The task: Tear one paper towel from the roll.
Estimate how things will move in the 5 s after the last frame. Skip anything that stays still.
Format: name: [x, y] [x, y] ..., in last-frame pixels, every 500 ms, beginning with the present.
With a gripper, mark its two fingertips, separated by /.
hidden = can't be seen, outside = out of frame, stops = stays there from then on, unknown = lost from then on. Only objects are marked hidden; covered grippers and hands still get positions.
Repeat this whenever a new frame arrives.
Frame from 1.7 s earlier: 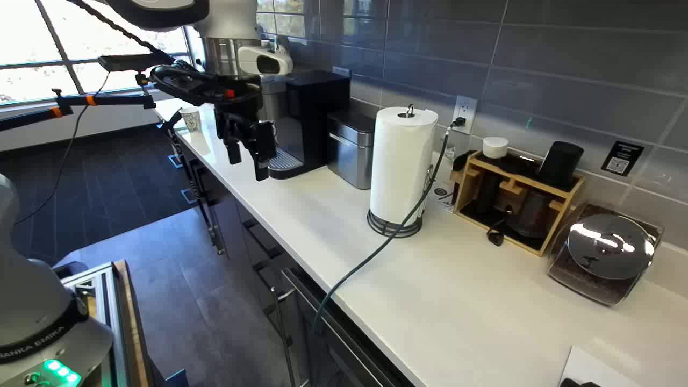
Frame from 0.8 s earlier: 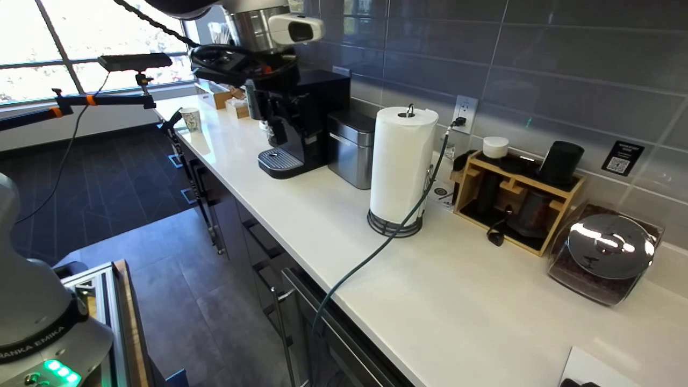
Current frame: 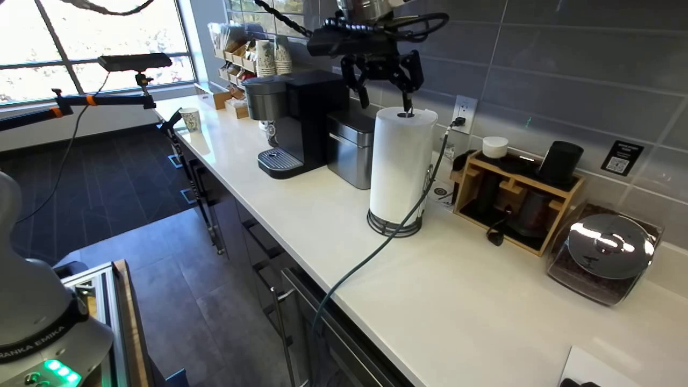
paper towel roll on wire holder: [400, 170] [400, 170] [400, 170] [400, 170] [400, 170] [400, 170] [400, 170] [400, 170] [391, 171] [379, 173] [370, 174]
white paper towel sheet: [404, 168] [404, 168] [404, 168] [404, 168] [404, 168] [404, 168] [404, 168] [404, 168] [391, 171] [374, 174] [360, 176]
gripper: [407, 110]/[368, 108] [419, 97]/[379, 100] [437, 104]/[395, 106] [442, 135]/[402, 131] [444, 150]/[409, 144] [449, 141]/[420, 137] [439, 142]/[432, 141] [427, 146]/[427, 146] [409, 149]/[409, 149] [374, 148]/[374, 148] [341, 143]/[340, 142]

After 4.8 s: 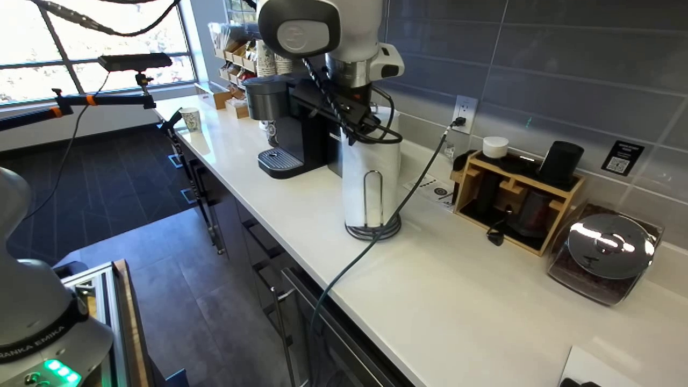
paper towel roll on wire holder: [372, 174] [366, 175] [360, 175] [357, 174] stops
white paper towel sheet: [363, 176] [355, 176] [346, 175] [340, 168] [346, 160] [354, 161] [361, 183] [362, 211] [355, 226] [343, 234] [337, 243]
gripper: [352, 145]/[351, 145] [335, 143]/[335, 142] [337, 142]/[337, 142] [336, 127]/[335, 127] [345, 111]/[345, 111] [357, 108]/[356, 107] [356, 147]/[356, 147] [350, 198]/[350, 198] [329, 234]/[329, 234] [313, 242]/[313, 241] [312, 254]/[312, 254]

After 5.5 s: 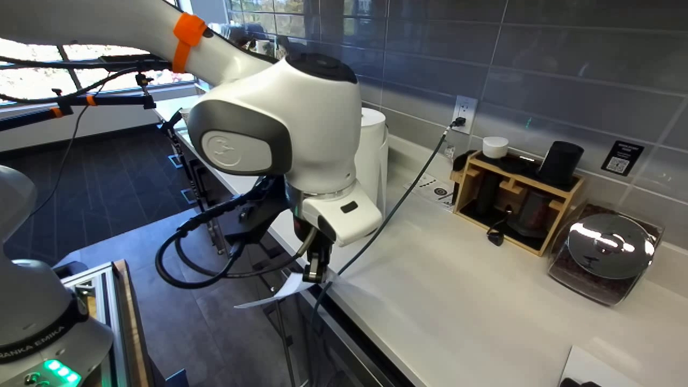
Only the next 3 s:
white paper towel sheet: [296, 287] [360, 260] [411, 219] [437, 230] [454, 262] [466, 286] [459, 284]
gripper: [320, 280]/[320, 280] [371, 219]/[371, 219] [419, 170]/[419, 170] [441, 189]/[441, 189] [444, 210]/[439, 201] [416, 213]/[403, 189] [350, 215]/[331, 189]

